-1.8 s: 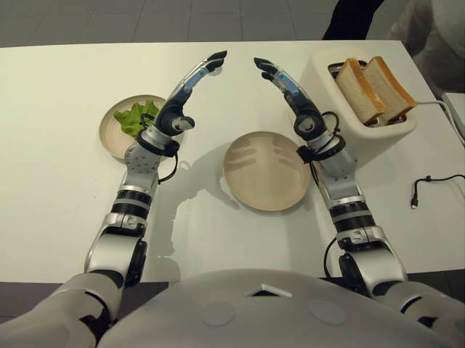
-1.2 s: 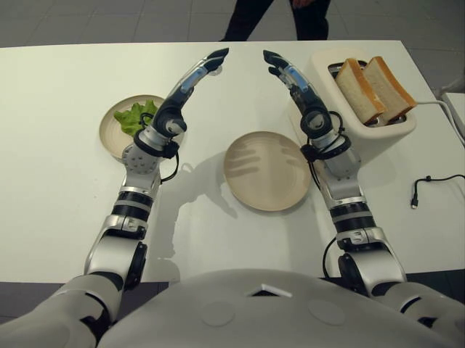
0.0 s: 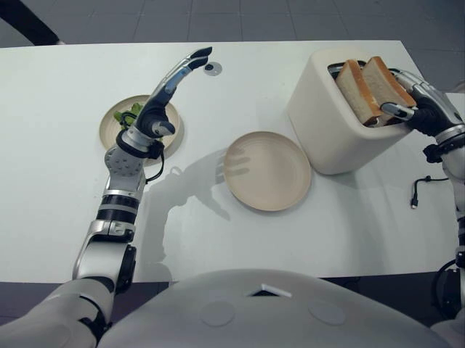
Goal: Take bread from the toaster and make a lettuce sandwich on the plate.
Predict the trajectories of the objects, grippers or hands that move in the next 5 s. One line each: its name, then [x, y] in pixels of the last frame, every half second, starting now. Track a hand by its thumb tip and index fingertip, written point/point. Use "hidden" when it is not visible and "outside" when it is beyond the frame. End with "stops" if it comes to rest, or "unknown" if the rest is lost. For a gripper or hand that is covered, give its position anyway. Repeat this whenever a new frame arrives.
slice of bread: [384, 94] [402, 62] [322, 124] [259, 171] [265, 150] [267, 173] [248, 177] stops
slice of bread: [357, 96] [365, 96] [364, 96] [363, 96] [368, 96] stops
green lettuce leaf: [139, 125] [139, 125] [139, 125] [139, 125] [140, 125] [142, 129] [148, 139] [150, 138] [145, 134] [184, 140] [221, 162]
round beige plate: [267, 171] [267, 171] [267, 171] [267, 172] [267, 174] [267, 176] [252, 179] stops
round beige plate: [139, 128] [139, 128] [139, 128] [139, 128] [139, 128] [140, 130] [143, 138] [145, 136] [141, 136] stops
left robot hand: [172, 131]/[211, 49] [166, 130]/[201, 51] [161, 128]/[169, 77] [157, 127]/[143, 101] [155, 134]/[141, 110] [147, 138]/[140, 116] [153, 137]/[155, 118] [163, 136]/[156, 112] [159, 133]/[159, 116] [196, 147]/[203, 129] [229, 169]/[240, 153]
right robot hand: [382, 107]/[389, 71] [420, 59]/[424, 32] [336, 115]/[330, 96] [270, 156]/[258, 143] [282, 140]/[275, 125] [281, 160]/[276, 147] [251, 164]/[236, 136] [265, 153]/[236, 102] [270, 151]/[238, 95] [286, 144]/[252, 85] [291, 142]/[255, 82]

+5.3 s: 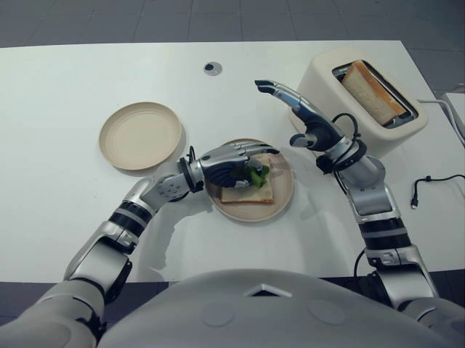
slice of bread: [245, 178] [245, 178] [246, 178] [246, 178] [246, 178] [246, 178] [247, 177] [251, 176] [254, 173] [249, 156] [244, 139]
slice of bread: [371, 96] [371, 96] [373, 89] [376, 80] [354, 91] [293, 131] [254, 159] [249, 170] [251, 167] [246, 150] [241, 133]
green lettuce leaf: [241, 176] [244, 180] [244, 181] [244, 181] [243, 181] [243, 181] [245, 181] [248, 181] [252, 176] [247, 159] [241, 141]
round beige plate: [248, 180] [248, 180] [248, 180] [248, 180] [248, 180] [248, 180] [250, 179] [254, 177] [256, 174] [251, 157] [246, 140]
left robot hand: [247, 183]/[260, 168] [242, 185]/[264, 148] [232, 178]/[254, 138] [223, 169]/[240, 130] [203, 157]/[225, 110] [171, 140]/[207, 70] [167, 153]/[211, 83] [207, 212]/[247, 175] [219, 208]/[251, 172] [221, 196]/[245, 166] [224, 185]/[239, 161]
right robot hand: [291, 142]/[255, 82] [323, 138]/[279, 66] [351, 116]/[323, 60] [378, 90]/[373, 57] [370, 87]/[377, 68] [311, 118]/[312, 102] [270, 141]/[268, 126] [255, 150]/[256, 138] [291, 115]/[278, 106] [278, 133]/[267, 124] [265, 152]/[257, 143]

